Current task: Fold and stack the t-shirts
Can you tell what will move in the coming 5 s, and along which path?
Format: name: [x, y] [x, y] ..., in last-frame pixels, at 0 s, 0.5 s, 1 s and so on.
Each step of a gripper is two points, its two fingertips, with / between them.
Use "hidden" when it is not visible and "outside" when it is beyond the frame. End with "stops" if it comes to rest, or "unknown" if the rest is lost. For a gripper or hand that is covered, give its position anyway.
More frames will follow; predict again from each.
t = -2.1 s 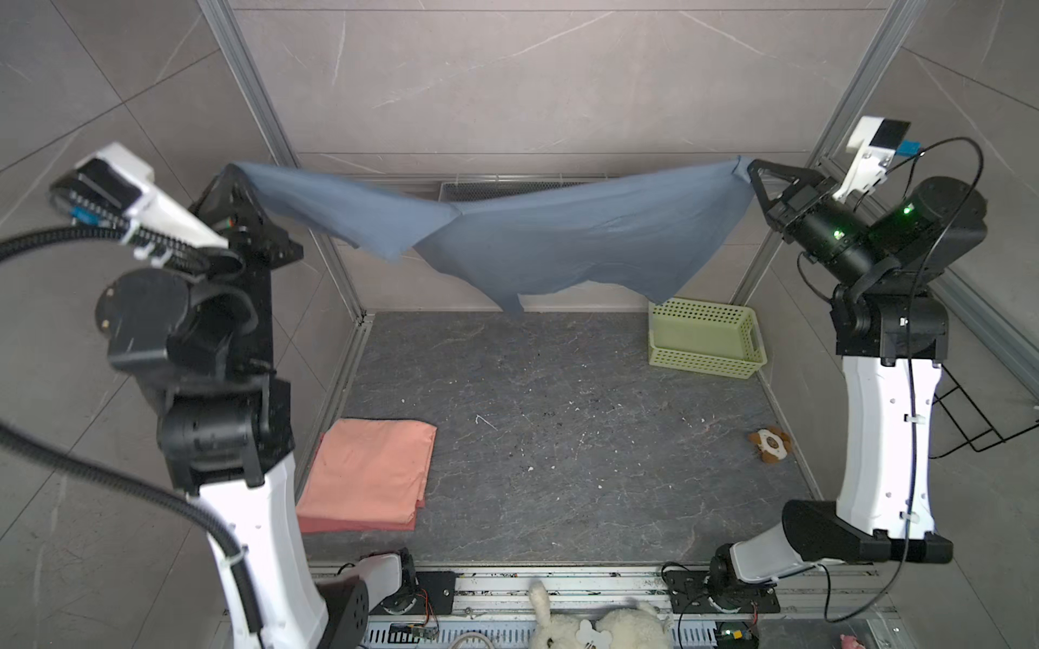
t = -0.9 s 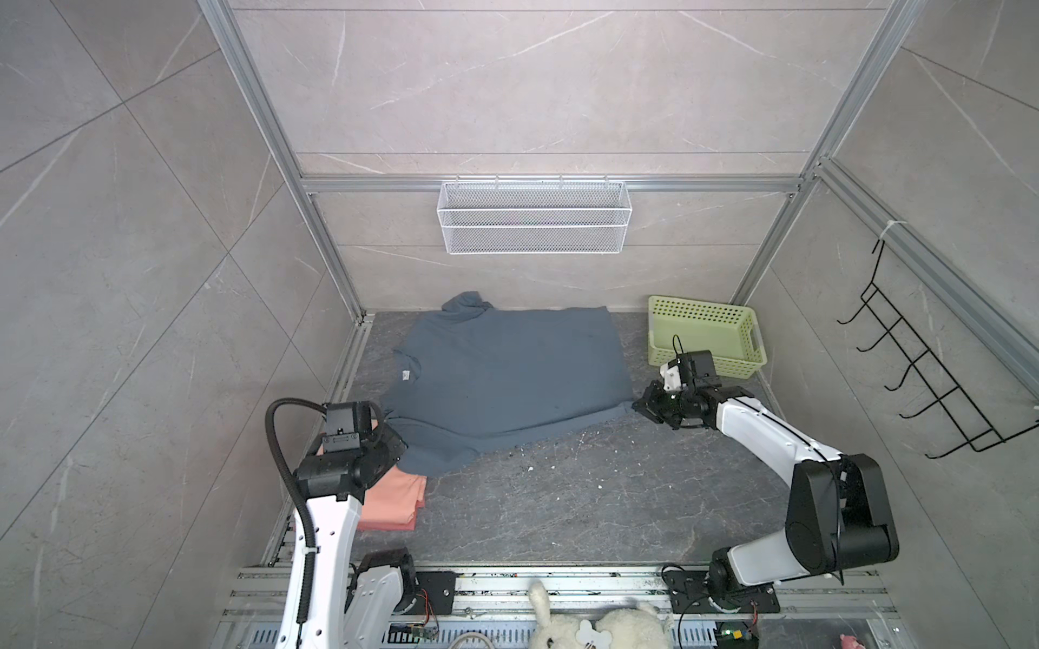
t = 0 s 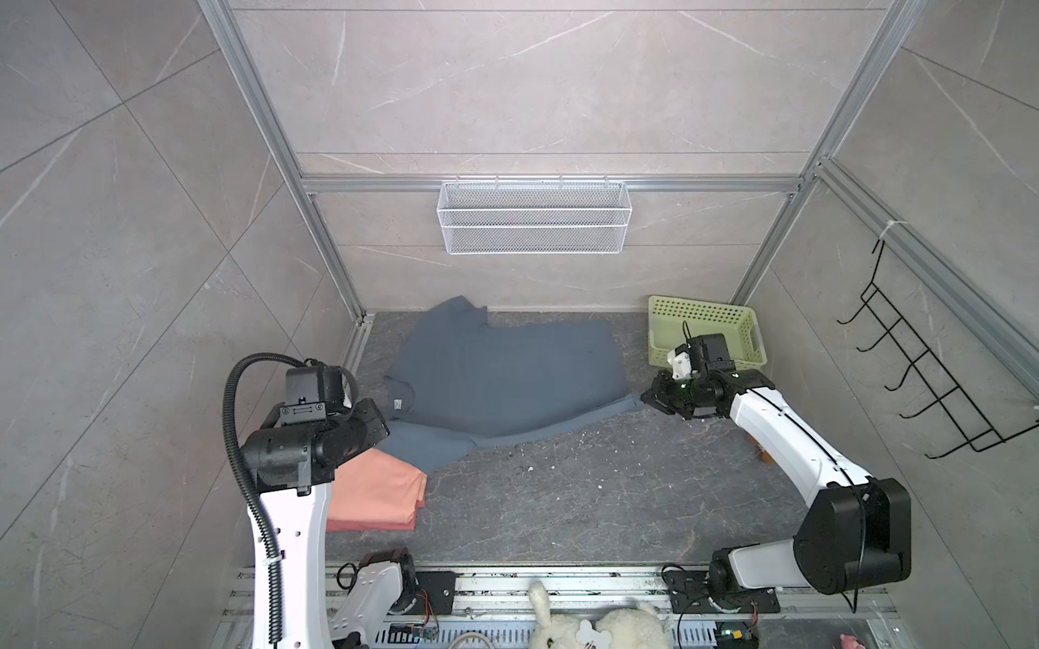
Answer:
blue-grey t-shirt: [497, 386] [501, 397] [503, 399] [503, 399] [500, 389] [500, 388] [500, 397] [497, 415] stops
robot's left gripper: [369, 426]/[369, 426] [393, 447]/[393, 447] [386, 437]/[387, 437] [382, 430]/[382, 430] [395, 397]/[396, 397] [404, 388]/[404, 388] [384, 459]/[404, 446] [394, 439]/[417, 420] [455, 497]/[479, 483] [460, 511]/[485, 498] [479, 505]/[503, 494]
robot's right gripper: [642, 398]/[643, 398] [646, 435]/[646, 435] [647, 452]/[647, 452] [645, 454]/[645, 454] [636, 425]/[636, 426] [632, 422]/[632, 423] [640, 445]/[651, 453] [638, 430]/[651, 440] [629, 446]/[642, 456] stops

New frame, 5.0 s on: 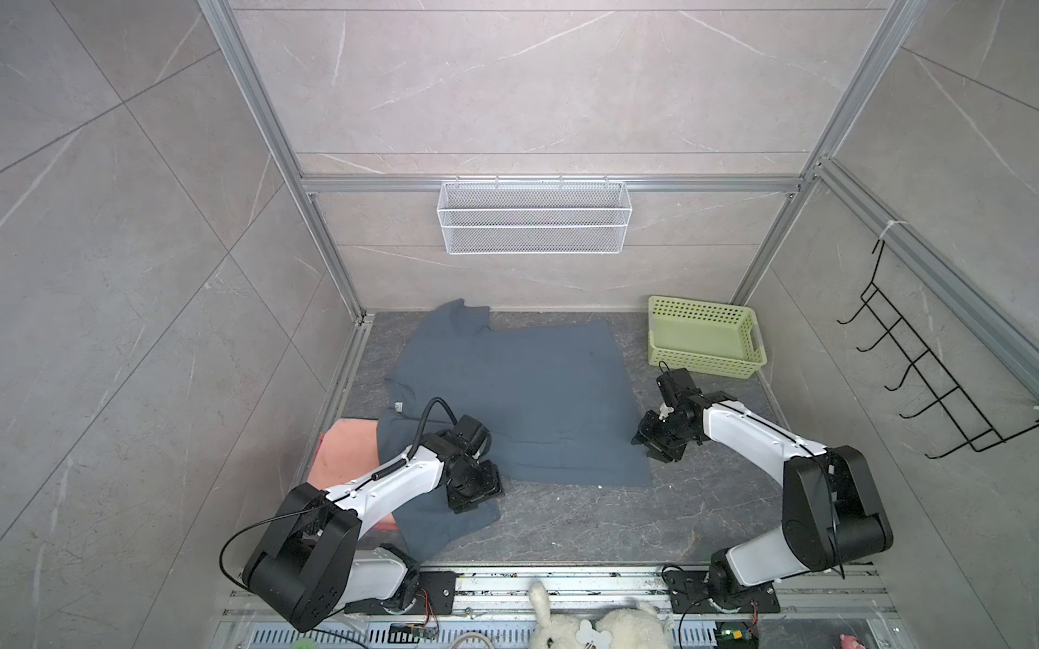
robot's left gripper: [479, 505]/[503, 494] [458, 400]/[485, 390] [430, 348]/[453, 337] [435, 350]/[455, 337] [431, 361]/[449, 346] [425, 377]/[444, 361] [417, 327]/[435, 313] [413, 338]/[431, 326] [422, 333]/[438, 322] [441, 332]/[446, 328] [443, 331]/[444, 331]
robot's right gripper: [632, 442]/[646, 453] [625, 401]/[642, 414] [596, 354]/[613, 367] [574, 335]/[589, 348] [572, 339]/[586, 351] [581, 359]/[597, 372] [582, 322]/[599, 334] [589, 328]/[608, 340] [602, 331]/[621, 344] [601, 324]/[618, 337] [597, 330]/[602, 333]

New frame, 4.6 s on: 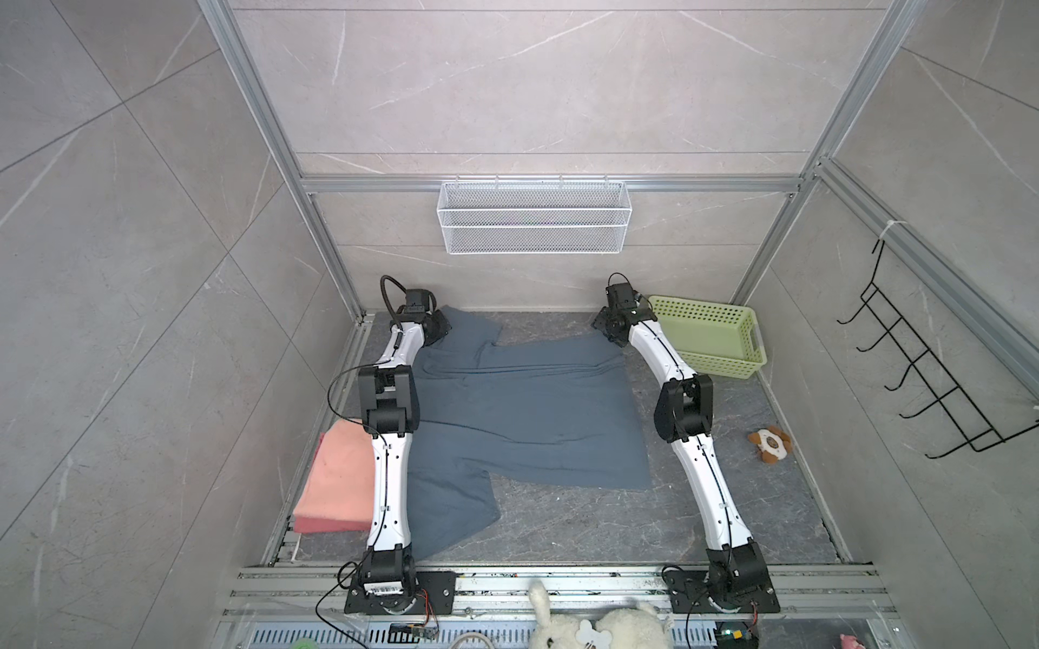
robot's left gripper: [442, 332]/[445, 329] [444, 331]/[444, 331] [440, 329]/[440, 329] [424, 292]/[424, 291] [429, 321]/[429, 321] [416, 334]/[416, 334] [412, 355]/[412, 355] [410, 366]/[410, 366] [408, 379]/[409, 378] [400, 376]/[412, 368] [433, 349]/[447, 343]
robot's right gripper: [598, 323]/[616, 335] [597, 333]/[597, 333] [602, 324]/[602, 324] [609, 292]/[609, 293] [610, 309]/[611, 309] [613, 335]/[613, 335] [616, 336]/[617, 336] [617, 350]/[617, 350] [612, 366]/[624, 373] [611, 340]/[627, 351] [572, 358]/[586, 367]

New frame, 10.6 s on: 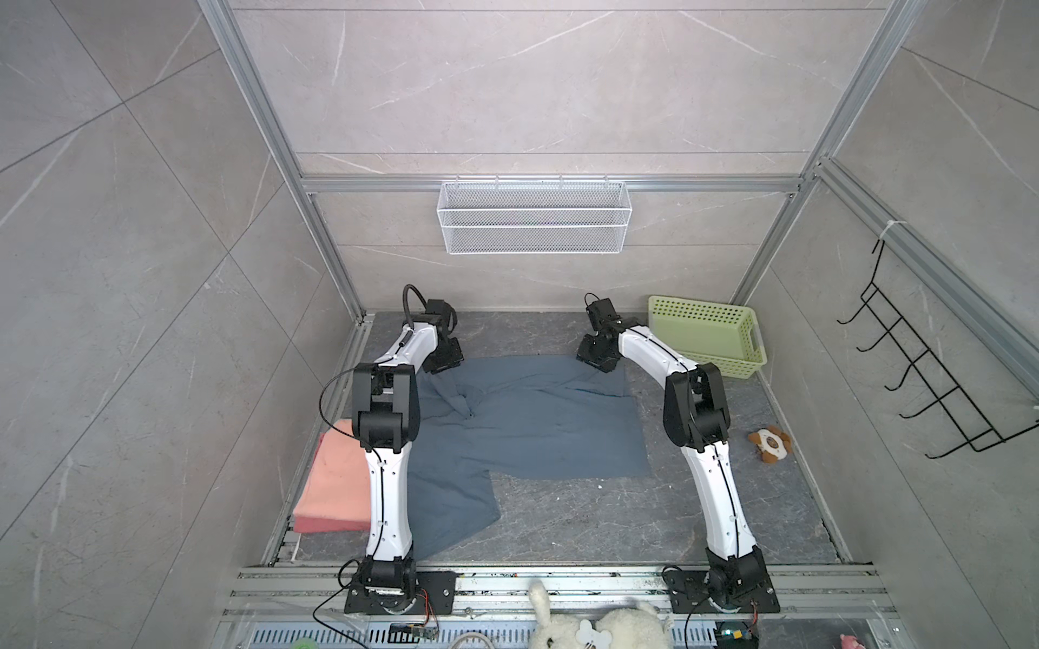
robot's left gripper: [442, 369]/[453, 365] [444, 372]/[450, 370] [446, 369]/[446, 369] [442, 364]/[442, 364] [444, 372]/[447, 371] [446, 373]/[446, 373] [433, 381]/[433, 381] [408, 408]/[422, 402] [440, 380]/[454, 375] [462, 424]/[477, 424] [463, 422]/[472, 423]

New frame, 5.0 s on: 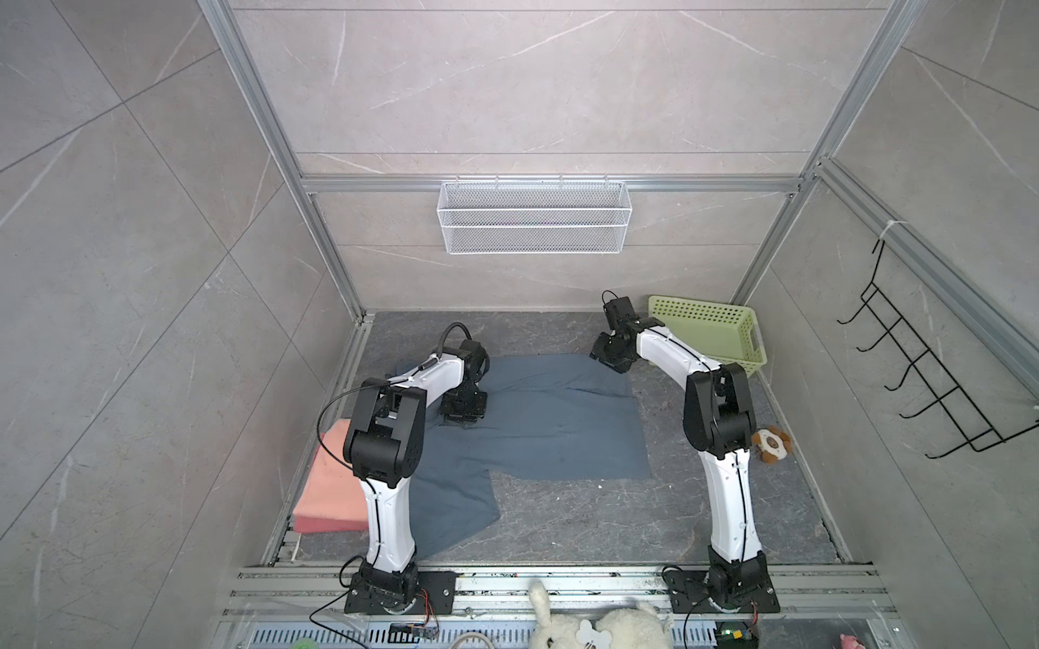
robot's left gripper: [463, 422]/[472, 423] [465, 422]/[470, 422] [471, 418]/[471, 418] [482, 406]/[494, 405] [451, 391]/[469, 386] [445, 388]/[462, 382] [446, 390]/[462, 383] [445, 394]/[462, 387] [440, 397]/[457, 389] [439, 399]/[456, 391] [428, 389]/[444, 380]
robot's right gripper: [593, 356]/[609, 364] [594, 358]/[609, 367] [594, 361]/[610, 369] [595, 366]/[610, 374] [594, 367]/[609, 375] [610, 383]/[625, 392] [616, 384]/[627, 392] [618, 385]/[621, 387] [622, 347]/[623, 347] [627, 377]/[634, 379] [610, 362]/[622, 366]

